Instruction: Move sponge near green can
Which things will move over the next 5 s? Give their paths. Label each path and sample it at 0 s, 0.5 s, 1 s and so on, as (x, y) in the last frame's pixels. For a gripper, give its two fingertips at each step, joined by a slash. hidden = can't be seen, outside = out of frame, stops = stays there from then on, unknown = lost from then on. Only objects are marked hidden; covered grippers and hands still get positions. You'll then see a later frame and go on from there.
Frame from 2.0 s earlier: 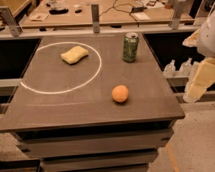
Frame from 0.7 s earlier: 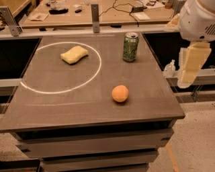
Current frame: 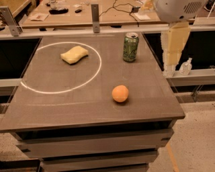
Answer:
robot gripper: (169, 71)/(139, 13) (148, 55)/(115, 2) (136, 47)/(103, 0) (123, 42)/(92, 0) (103, 34)/(74, 0) (97, 31)/(60, 1) (91, 28)/(47, 2) (96, 30)/(47, 5) (97, 38)/(46, 7) (96, 45)/(45, 9) (90, 51)/(44, 11)

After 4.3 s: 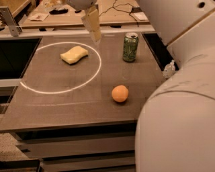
robot gripper: (97, 43)/(46, 8) (92, 49)/(44, 10) (86, 55)/(42, 12) (80, 58)/(41, 14) (75, 55)/(41, 16) (75, 56)/(42, 16) (78, 58)/(51, 16) (84, 61)/(68, 16) (93, 66)/(88, 16) (103, 79)/(107, 20) (108, 87)/(120, 26)

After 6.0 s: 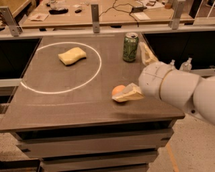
robot gripper: (113, 98)/(141, 43) (111, 81)/(152, 37) (105, 71)/(152, 31) (100, 66)/(148, 29) (103, 60)/(151, 32) (98, 64)/(143, 38) (93, 71)/(136, 45) (87, 79)/(131, 52) (82, 87)/(126, 58) (79, 86)/(120, 58) (75, 84)/(115, 57)

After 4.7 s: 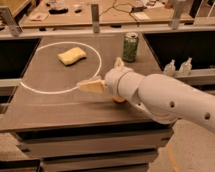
robot gripper: (78, 85)/(119, 58) (74, 83)/(114, 57) (71, 80)/(112, 57) (68, 78)/(108, 58) (65, 76)/(104, 56) (63, 75)/(101, 54) (62, 74)/(99, 53) (60, 68)/(96, 48) (57, 63)/(94, 45) (54, 62)/(90, 47) (52, 63)/(89, 50)

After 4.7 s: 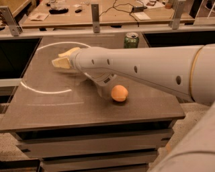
yellow sponge: (72, 56) (72, 56) (72, 56) (72, 56) (72, 55) (72, 55) (72, 55) (72, 55) (72, 55) (69, 55) (65, 55)
robot gripper: (52, 62)/(89, 48) (52, 64)/(89, 51) (57, 62)/(85, 52) (61, 61)/(83, 52) (56, 62)/(86, 50) (54, 66)/(90, 49) (53, 68)/(91, 50) (52, 69)/(90, 51) (51, 68)/(89, 50) (51, 64)/(84, 49) (52, 60)/(76, 50)

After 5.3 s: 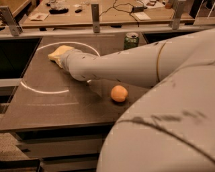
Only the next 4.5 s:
yellow sponge: (61, 54) (64, 51) (72, 47) (83, 46) (96, 47) (110, 49) (122, 48) (124, 48) (123, 49) (121, 50)
green can: (131, 47) (131, 47) (131, 47) (131, 47) (131, 47) (131, 47) (137, 47) (139, 47) stops
robot gripper: (54, 58)/(70, 50) (58, 55)/(73, 47) (66, 51)/(80, 44) (76, 49)/(90, 42) (90, 50)/(104, 43) (104, 52)/(118, 45) (116, 51)/(130, 44) (118, 51)/(132, 44) (117, 52)/(131, 45) (115, 53)/(131, 46)

